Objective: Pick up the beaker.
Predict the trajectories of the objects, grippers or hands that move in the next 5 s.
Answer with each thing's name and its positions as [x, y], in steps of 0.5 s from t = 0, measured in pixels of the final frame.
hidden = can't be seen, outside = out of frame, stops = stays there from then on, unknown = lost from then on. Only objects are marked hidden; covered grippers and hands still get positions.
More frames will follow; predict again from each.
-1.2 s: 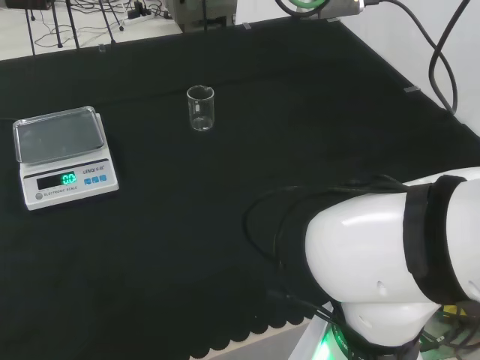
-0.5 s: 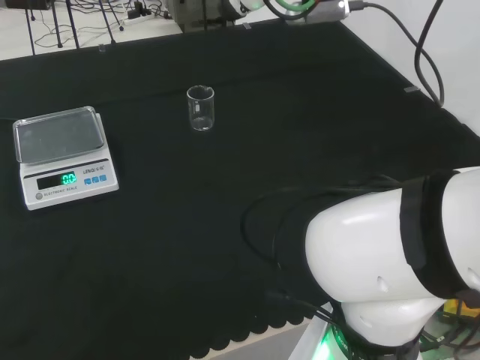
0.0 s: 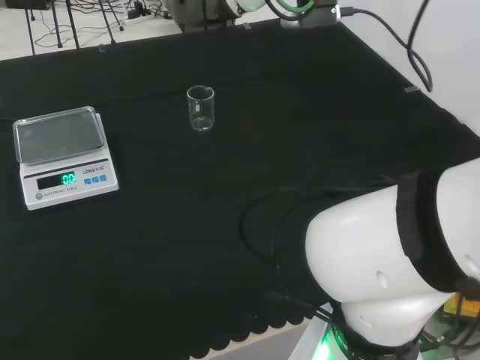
robot's hand: outside [217, 23] [191, 43] [186, 51] [199, 73] [198, 84] [198, 91] [197, 100] [201, 107] [208, 114] [206, 112]

